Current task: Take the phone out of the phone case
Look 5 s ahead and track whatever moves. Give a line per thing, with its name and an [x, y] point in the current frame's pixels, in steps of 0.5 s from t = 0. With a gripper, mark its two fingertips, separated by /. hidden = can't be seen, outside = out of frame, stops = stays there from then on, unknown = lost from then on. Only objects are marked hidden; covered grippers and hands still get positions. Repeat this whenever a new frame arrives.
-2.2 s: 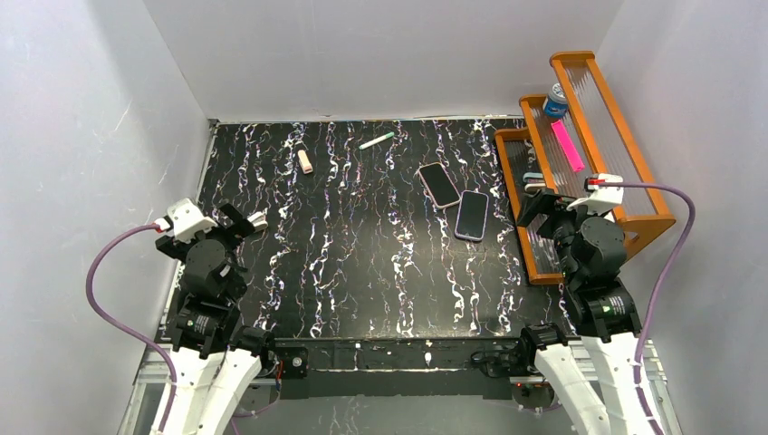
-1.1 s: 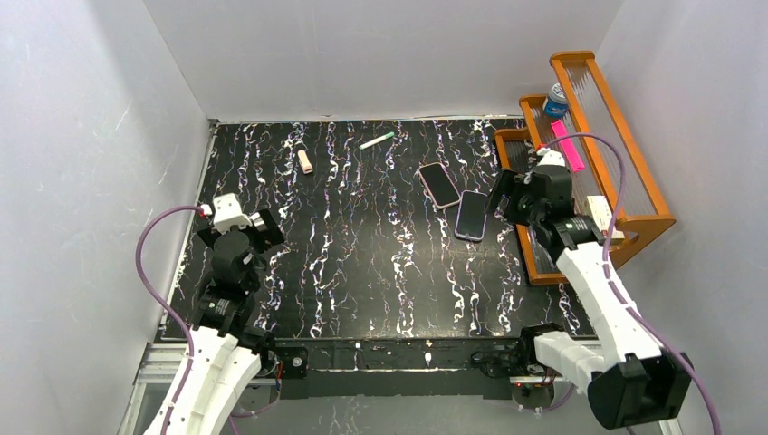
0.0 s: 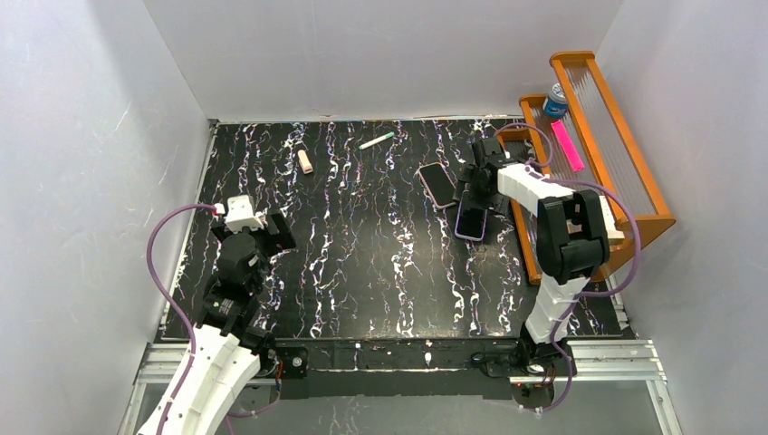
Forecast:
black smartphone: [472, 215] [472, 215] [455, 224] [431, 238] [407, 248] [389, 244] [386, 241] [382, 232] [375, 219] [370, 210] [370, 199]
lavender phone case: [472, 215] [472, 215] [455, 224] [431, 238] [407, 248] [389, 244] [386, 241] [382, 232] [375, 219] [370, 210] [370, 199]
robot's left gripper: [244, 223]/[284, 220] [245, 223]/[285, 220] [259, 226]/[297, 225] [284, 237]/[318, 233] [315, 244]/[343, 236] [339, 235]/[362, 225] [362, 230]/[375, 224] [371, 223]/[373, 222] [359, 204]/[361, 204] [352, 201]/[354, 200] [354, 189]/[355, 188]
robot's right gripper: [459, 203]/[488, 213] [459, 210]/[488, 218] [460, 212]/[486, 218] [434, 242]/[460, 244] [391, 245]/[413, 236] [377, 247]/[394, 234] [371, 243]/[388, 229] [368, 240]/[385, 226] [373, 217]/[394, 203] [387, 234]/[405, 225] [395, 224]/[401, 221]

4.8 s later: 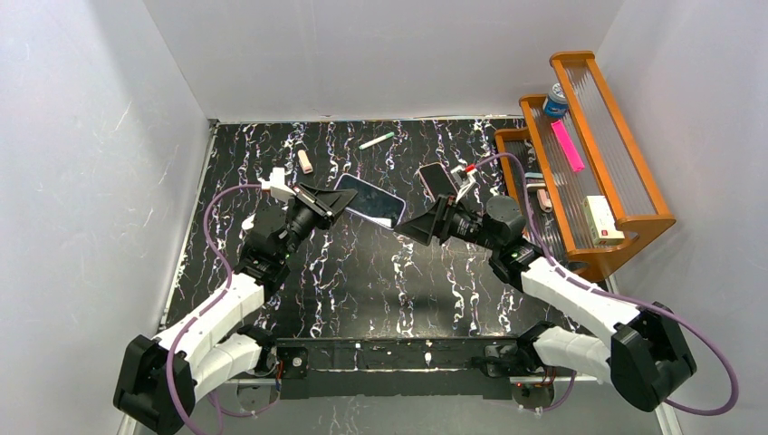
black smartphone: [370, 201] [371, 195] [370, 188] [367, 176] [372, 181] [377, 185] [375, 180] [374, 177] [369, 167] [365, 162] [367, 173]
lavender phone case: [370, 201] [371, 195] [370, 188] [367, 176] [372, 181] [377, 185] [375, 180] [374, 177] [369, 167] [365, 162] [367, 173]
robot's left gripper: [353, 192]/[354, 191] [354, 187]/[355, 185] [354, 182]/[354, 180] [353, 171]/[353, 169] [355, 170]/[355, 168] [361, 175]/[362, 173] [362, 171]/[362, 169] [360, 168]/[361, 166] [355, 160]/[355, 158] [352, 154]/[353, 152] [351, 162]/[352, 161]
robot's right gripper: [394, 226]/[404, 222] [392, 222]/[395, 220] [391, 212]/[391, 212] [389, 202]/[389, 201] [381, 208]/[381, 208] [392, 220]/[393, 211] [396, 209]/[396, 204] [394, 207]/[394, 203] [389, 198]/[389, 193] [383, 195]/[384, 190] [389, 203]/[395, 194]

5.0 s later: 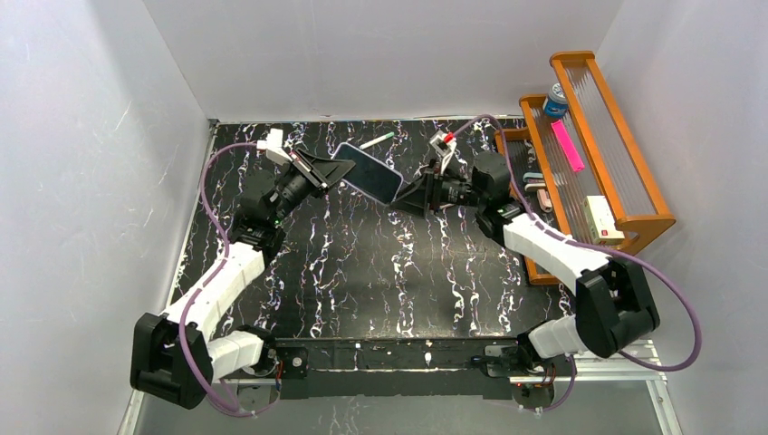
black smartphone: [367, 173] [366, 186] [369, 201] [369, 207] [368, 209] [368, 206] [368, 201] [370, 199] [372, 194] stops
lavender phone case: [367, 173] [366, 186] [369, 201] [369, 207] [368, 209] [368, 206] [368, 201] [370, 199] [372, 194] stops
robot's left gripper: [351, 163]/[352, 162] [358, 171]/[359, 172] [363, 185]/[364, 186] [364, 189]/[365, 190] [364, 189]/[365, 190] [369, 190]/[369, 192] [370, 185]/[371, 186] [363, 180]/[365, 181] [363, 177]/[364, 176] stops
robot's right gripper: [390, 204]/[396, 194] [406, 223]/[413, 194] [400, 233]/[397, 211] [393, 237]/[389, 224] [391, 235]/[390, 232] [387, 237]/[386, 234] [385, 223]/[385, 221] [399, 221]/[411, 198] [398, 224]/[406, 220] [397, 212]/[401, 212] [401, 209]/[406, 209]

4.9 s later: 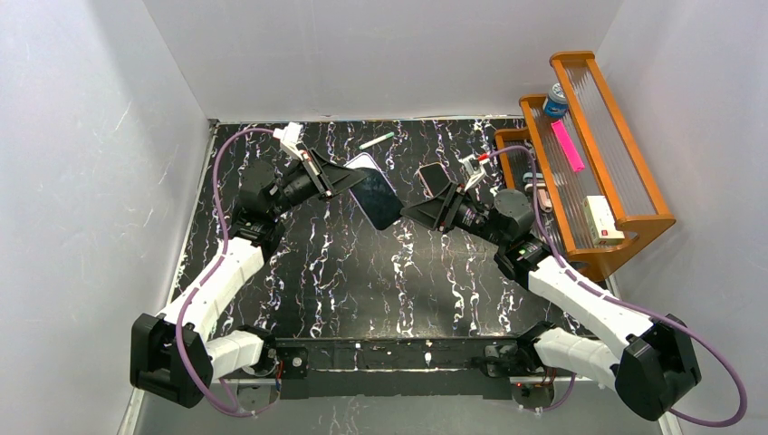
black smartphone: [374, 192] [372, 192] [372, 193] [371, 193] [371, 193] [372, 190] [372, 189] [377, 189] [380, 187] [380, 178] [383, 167]
lavender phone case: [374, 192] [372, 192] [372, 193] [371, 193] [371, 193] [372, 190] [372, 189] [377, 189] [380, 187] [380, 178] [383, 167]
robot's left gripper: [363, 173]/[365, 172] [364, 174]/[366, 173] [364, 174]/[365, 173] [363, 175]/[365, 175] [363, 175]/[365, 174] [363, 170]/[364, 170] [363, 169]/[364, 168] [371, 173]/[372, 172] [374, 172]/[376, 172] [356, 178]/[368, 177] [355, 191]/[367, 186]
robot's right gripper: [401, 209]/[406, 209] [400, 211]/[402, 211] [398, 211]/[401, 211] [399, 212]/[402, 212] [399, 213]/[402, 214] [398, 211]/[401, 212] [398, 210]/[401, 211] [393, 208]/[395, 208] [393, 206]/[394, 207] [397, 189]/[397, 189] [400, 175]/[400, 175]

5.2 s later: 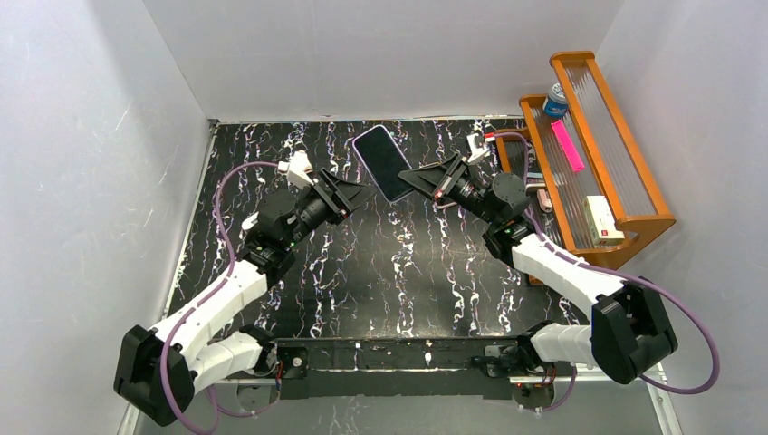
black smartphone: [384, 163] [386, 159] [387, 163] [389, 178] [393, 192] [397, 200] [393, 206] [387, 208] stops
lavender phone case: [384, 163] [386, 159] [387, 163] [369, 164] [346, 174] [347, 197] [353, 213] stops
robot's left gripper: [365, 195]/[376, 189] [379, 193]/[388, 188] [387, 187]/[389, 186] [381, 195]/[382, 194] [327, 190]/[329, 189] [334, 222]/[336, 222] [339, 229]/[341, 229] [344, 228]/[347, 227] [342, 226]/[351, 224] [314, 212]/[345, 211] [275, 205]/[313, 203]
robot's right gripper: [400, 173]/[400, 173] [401, 170]/[401, 170] [401, 175]/[401, 175] [402, 187]/[402, 188] [406, 202]/[406, 202] [406, 207]/[407, 207] [400, 210]/[400, 210] [391, 213]/[391, 214] [389, 216]/[394, 222] [380, 214]/[395, 224] [375, 216]/[397, 224]

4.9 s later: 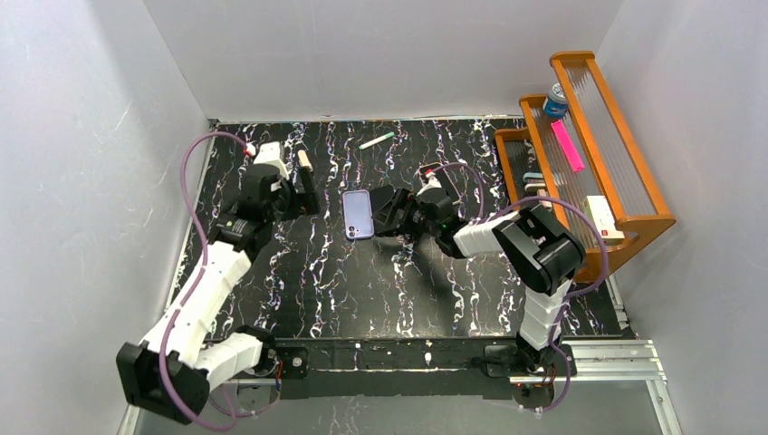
phone in pink case: [438, 185] [438, 185] [438, 185] [439, 185] [440, 185] [440, 185] [445, 202] [441, 242] [416, 259] [404, 260] [392, 261]
robot's left gripper: [279, 200]/[316, 198] [250, 218]/[290, 213] [242, 219]/[283, 215] [244, 219]/[285, 214] [250, 215]/[290, 210] [257, 215]/[296, 211] [272, 222]/[309, 218] [304, 233]/[335, 224] [328, 243]/[356, 232] [348, 254]/[373, 241] [362, 254]/[382, 243]
robot's right gripper: [375, 215]/[396, 223] [393, 221]/[419, 222] [438, 183]/[466, 182] [427, 182]/[453, 177] [426, 188]/[451, 180] [431, 193]/[453, 184] [436, 210]/[460, 204] [428, 249]/[451, 249] [399, 263]/[420, 264] [383, 265]/[402, 264] [379, 264]/[396, 261]

